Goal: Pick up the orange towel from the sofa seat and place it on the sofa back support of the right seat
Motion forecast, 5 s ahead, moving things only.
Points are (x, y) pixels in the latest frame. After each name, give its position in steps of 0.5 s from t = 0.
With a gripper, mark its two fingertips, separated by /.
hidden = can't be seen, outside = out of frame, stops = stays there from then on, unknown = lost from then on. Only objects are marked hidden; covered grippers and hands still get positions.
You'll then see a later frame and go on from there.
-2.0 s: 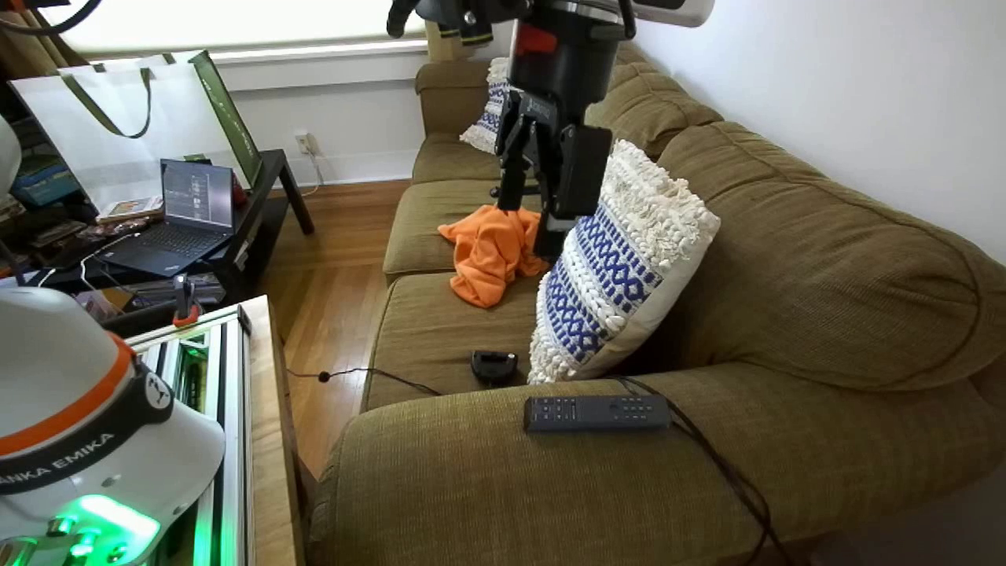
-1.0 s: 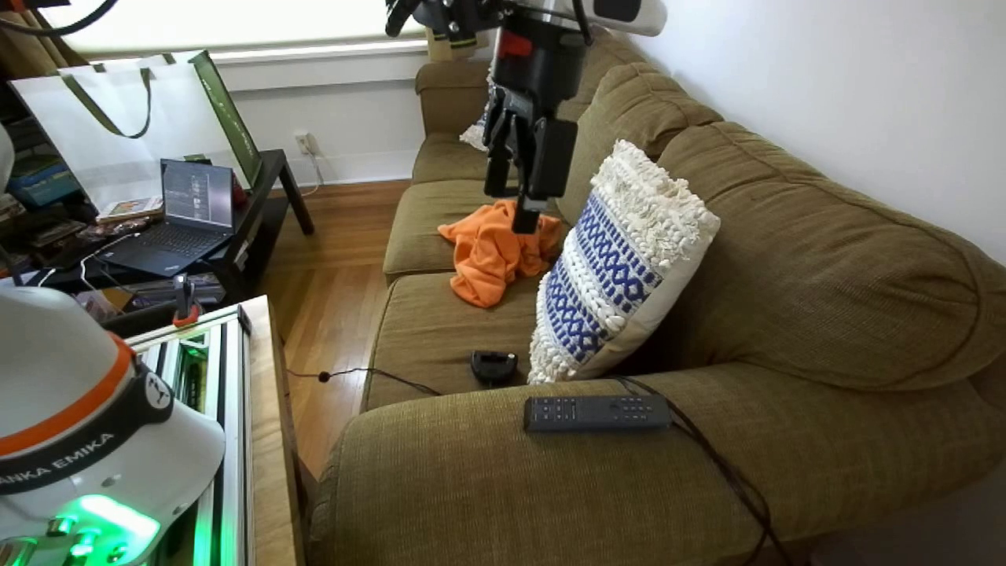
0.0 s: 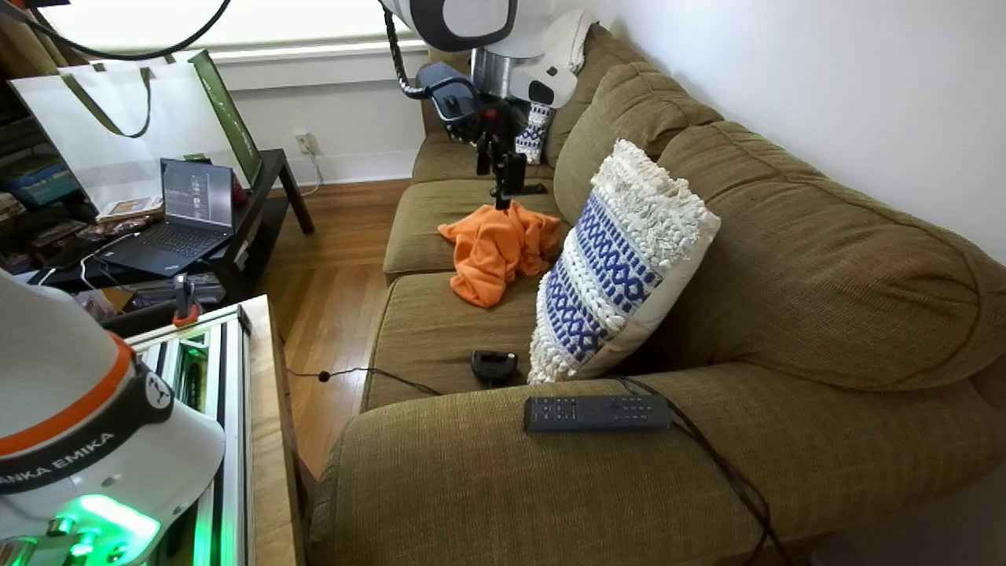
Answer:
gripper: (502, 208)/(483, 177) (503, 209)/(481, 179) (503, 209)/(480, 180) (478, 216)/(454, 189) (476, 239)/(452, 212) (486, 257)/(465, 230) (483, 254)/(462, 227) (481, 259)/(460, 232) (490, 273)/(469, 250) (499, 289)/(475, 269) (499, 299)/(474, 281)

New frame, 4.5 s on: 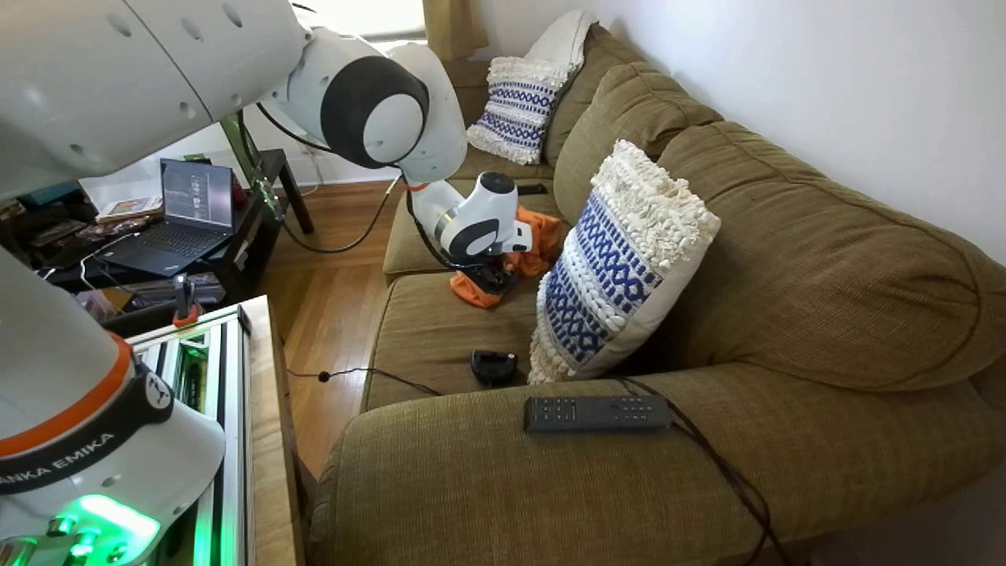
orange towel: (500, 248) (501, 251) (501, 250) (503, 246) (509, 239) (518, 228) (529, 216) (544, 205) (584, 175) (619, 151) (646, 141)
gripper: (499, 290)/(475, 270) (498, 300)/(474, 282) (492, 297)/(478, 287) (488, 278)/(485, 275) (522, 218)/(518, 216) (561, 168)/(557, 165) (574, 129)/(570, 127) (584, 122)/(580, 120) (672, 48)/(667, 47) outside outside

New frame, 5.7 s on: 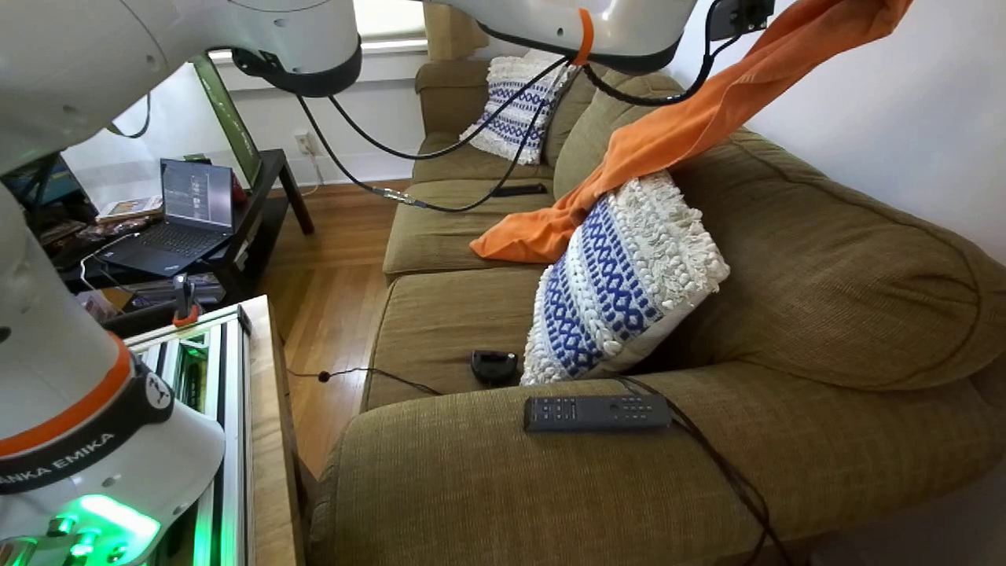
orange towel: (687, 126) (656, 138) (681, 118) (712, 100) (785, 134) (824, 181) (826, 233) (827, 274) (827, 305) stops
gripper: outside outside outside outside outside outside outside outside outside outside/(938, 82) (974, 16)/(883, 45)

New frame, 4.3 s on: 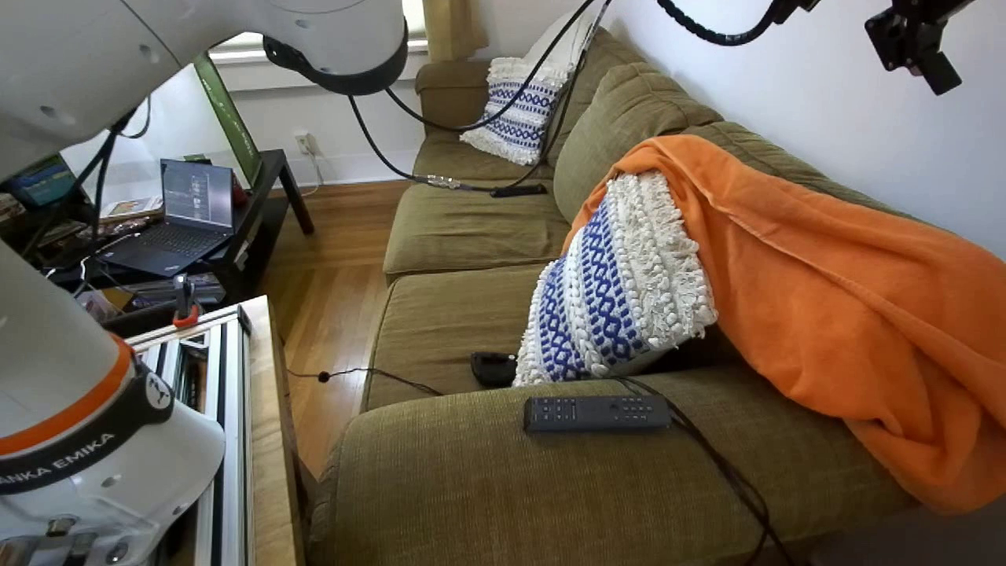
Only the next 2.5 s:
gripper: outside/(960, 83) (999, 24)/(901, 60) (903, 23)/(833, 34) (845, 54)/(792, 38) (881, 97)/(790, 82) (841, 133)/(744, 107)

